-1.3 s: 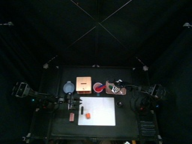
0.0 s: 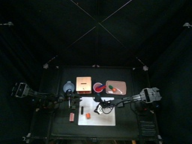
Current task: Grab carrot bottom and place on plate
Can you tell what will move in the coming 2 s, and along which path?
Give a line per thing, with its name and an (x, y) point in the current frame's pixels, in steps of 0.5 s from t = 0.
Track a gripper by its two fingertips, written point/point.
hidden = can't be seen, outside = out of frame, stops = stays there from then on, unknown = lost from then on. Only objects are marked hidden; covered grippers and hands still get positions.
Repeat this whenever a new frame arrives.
left gripper: (82, 100)/(82, 97) (80, 99)/(80, 95) (78, 97)/(78, 94) (76, 95)/(76, 92) (76, 96)/(76, 93)
right gripper: (96, 110)/(99, 105) (93, 113)/(96, 108) (90, 115)/(93, 111) (87, 118)/(90, 113) (100, 106)/(103, 102)

